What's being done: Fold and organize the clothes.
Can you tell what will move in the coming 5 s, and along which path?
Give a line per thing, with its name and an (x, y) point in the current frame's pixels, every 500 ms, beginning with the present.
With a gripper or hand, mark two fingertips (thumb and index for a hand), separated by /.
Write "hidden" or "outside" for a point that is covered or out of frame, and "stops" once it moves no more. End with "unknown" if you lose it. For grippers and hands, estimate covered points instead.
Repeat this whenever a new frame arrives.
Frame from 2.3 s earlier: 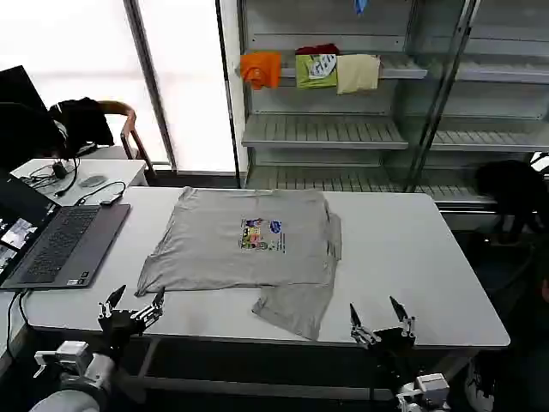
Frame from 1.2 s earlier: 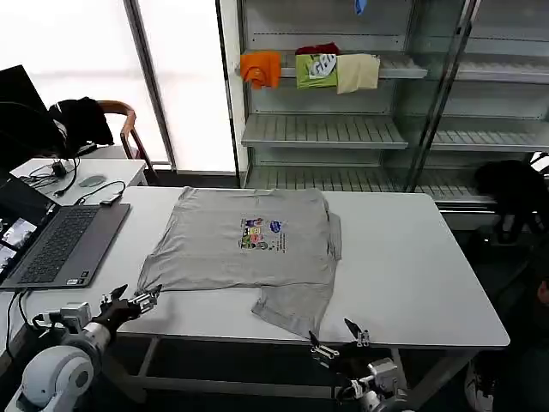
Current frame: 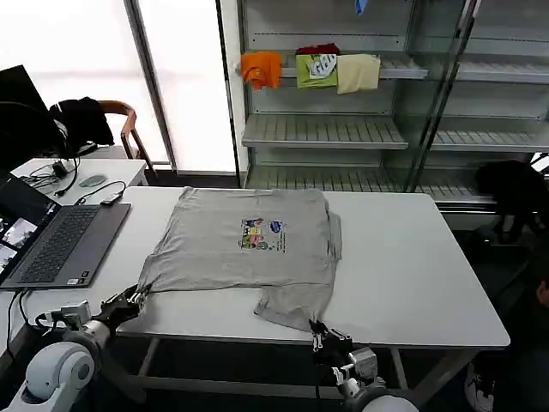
grey printed T-shirt: (250, 245) (250, 245) (250, 243) (250, 233) (250, 225) stops
robot's left gripper: (144, 282)/(145, 282) (146, 277)/(146, 277) (145, 253)/(145, 253) (152, 220)/(152, 220) (157, 210)/(157, 210) (156, 210)/(157, 210) (160, 222)/(161, 222) (149, 226)/(175, 224) (137, 225)/(165, 225) (134, 226)/(162, 226) (146, 231)/(173, 230)
robot's right gripper: (309, 321)/(310, 321) (311, 318)/(311, 318) (322, 285)/(322, 285) (328, 237)/(328, 237) (331, 212)/(331, 212) (332, 208)/(332, 208) (332, 222)/(332, 222) (322, 235)/(347, 227) (339, 237)/(365, 230) (352, 236)/(378, 231) (341, 243)/(367, 238)

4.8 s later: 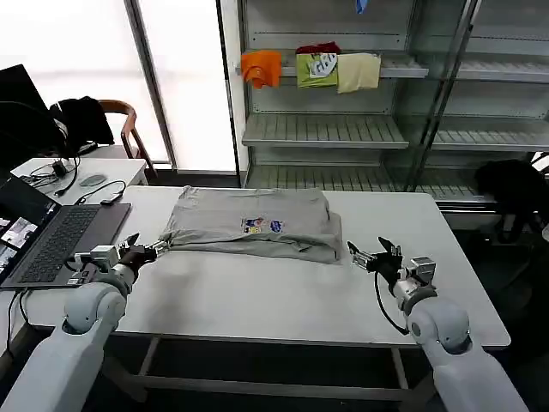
grey printed T-shirt: (252, 224) (252, 224) (253, 224) (253, 224) (254, 224) (256, 227) (258, 233) (263, 243) (264, 261) (262, 278) (262, 282)
robot's left gripper: (143, 230)/(170, 230) (148, 232)/(174, 230) (151, 236)/(176, 233) (163, 238)/(164, 238) (165, 238)/(165, 238) (165, 238)/(165, 238) (157, 242)/(157, 242) (161, 255)/(161, 255) (156, 288)/(156, 288) (127, 309)/(163, 309) (120, 310)/(158, 309)
robot's right gripper: (345, 241)/(371, 236) (329, 246)/(355, 240) (316, 251)/(338, 245) (322, 254)/(323, 253) (323, 255)/(323, 255) (325, 253)/(325, 253) (333, 263)/(333, 263) (341, 280)/(341, 280) (344, 300)/(344, 300) (339, 327)/(366, 312) (352, 327)/(383, 316)

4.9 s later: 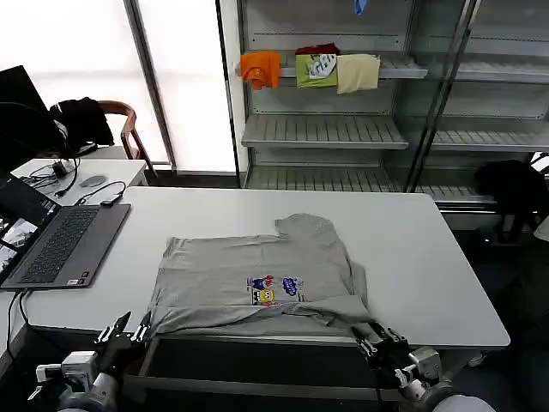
grey printed T-shirt: (262, 282) (262, 282) (262, 282) (262, 282) (262, 282) (262, 282) (262, 282) (262, 280) (260, 275) (258, 271) (258, 282)
robot's left gripper: (122, 310)/(159, 309) (125, 292)/(164, 293) (134, 245)/(169, 247) (142, 229)/(171, 230) (151, 226)/(178, 227) (152, 232)/(177, 232) (170, 239)/(170, 239) (171, 237)/(172, 237) (168, 219)/(168, 219) (160, 225)/(160, 225) (160, 241)/(160, 241)
robot's right gripper: (346, 330)/(375, 317) (372, 294)/(406, 286) (348, 234)/(379, 225) (317, 208)/(341, 200) (312, 212)/(334, 205) (310, 218)/(332, 210) (320, 220)/(320, 220) (320, 220)/(320, 220) (317, 200)/(317, 200) (314, 202)/(314, 202) (326, 225)/(326, 225)

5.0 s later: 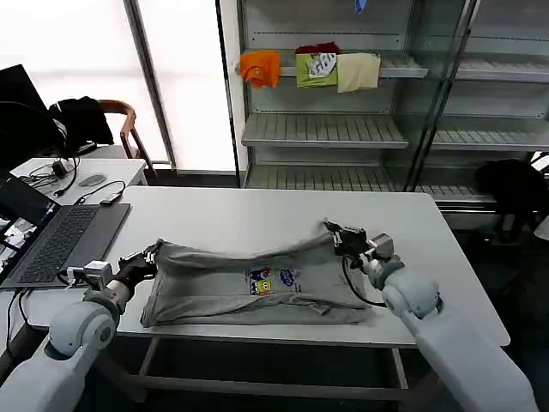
grey printed T-shirt: (258, 282) (256, 291) (258, 294) (258, 294) (258, 294) (258, 294) (258, 294) (261, 294) (263, 294) (242, 290) (185, 282)
human hand: outside outside outside outside outside outside outside outside outside (13, 337)/(23, 331) (36, 171)/(46, 167)
robot's left gripper: (160, 241)/(160, 241) (162, 256)/(162, 256) (160, 275)/(163, 275) (141, 279)/(172, 284) (120, 271)/(152, 278) (137, 265)/(171, 267) (136, 285)/(168, 280) (148, 295)/(170, 290) (168, 296)/(169, 296) (161, 283)/(161, 283) (90, 245)/(90, 245)
robot's right gripper: (326, 225)/(326, 225) (328, 251)/(328, 251) (330, 273)/(350, 264) (340, 276)/(371, 273) (375, 265)/(409, 267) (393, 243)/(428, 243) (405, 251)/(440, 249) (413, 256)/(448, 254) (413, 256)/(448, 254) (413, 255)/(448, 253) (408, 253)/(443, 250)

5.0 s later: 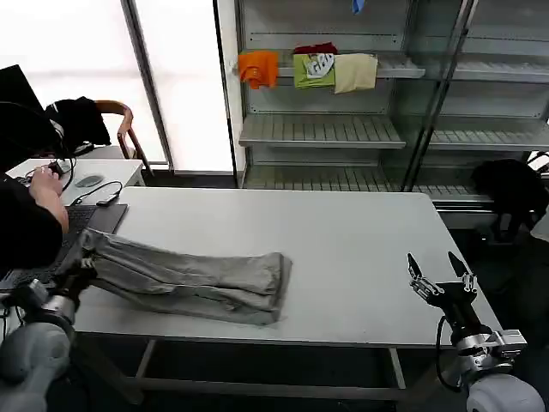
grey printed T-shirt: (185, 282) (187, 275) (211, 277) (218, 280) (219, 283) stops
white power strip: (58, 168) (57, 168) (38, 159) (54, 158) (56, 146) hidden hidden hidden hidden hidden hidden
black power adapter with cable: (56, 169) (61, 169) (62, 169) (67, 173) (79, 174) (92, 179) (100, 188) (104, 192) stops
human hand: (36, 171)/(46, 167) (46, 170)/(58, 170) (31, 161)/(49, 153) (49, 163)/(65, 156) (53, 150)/(69, 141) outside outside outside outside outside outside
robot's left gripper: (90, 245)/(90, 245) (115, 214)/(115, 214) (186, 225)/(187, 225) (229, 241)/(230, 241) (236, 249)/(261, 254) (241, 256)/(270, 264) (248, 253)/(278, 262) (184, 242)/(215, 246) (163, 253)/(193, 254) (164, 267)/(191, 265) (184, 270)/(187, 270)

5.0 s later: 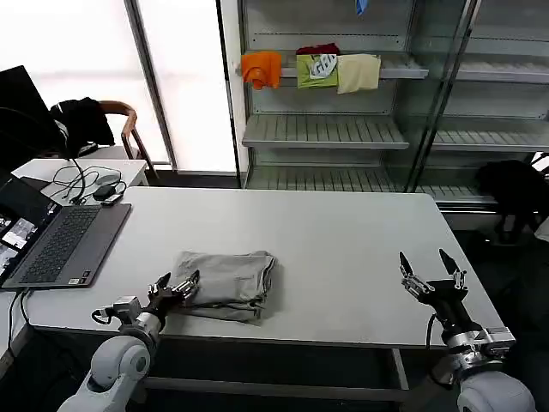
grey printed T-shirt: (221, 285) (221, 285) (214, 282) (183, 268) (152, 254) (168, 256) (187, 261) (190, 262) stops
robot's left gripper: (184, 270)/(187, 270) (190, 274)/(190, 274) (182, 264)/(182, 264) (110, 218)/(110, 218) (146, 219)/(147, 219) (203, 241)/(228, 253) (230, 220)/(259, 229) (180, 210)/(214, 219) (155, 215)/(191, 223) (157, 220)/(192, 229) (159, 223)/(193, 232)
robot's right gripper: (400, 251)/(435, 248) (400, 251)/(435, 247) (400, 250)/(435, 246) (395, 247)/(429, 243) (396, 247)/(430, 244) (394, 249)/(428, 246) (383, 245)/(417, 241) (319, 245)/(348, 242) (245, 256)/(273, 254) (234, 264)/(235, 264) (232, 261)/(232, 261)

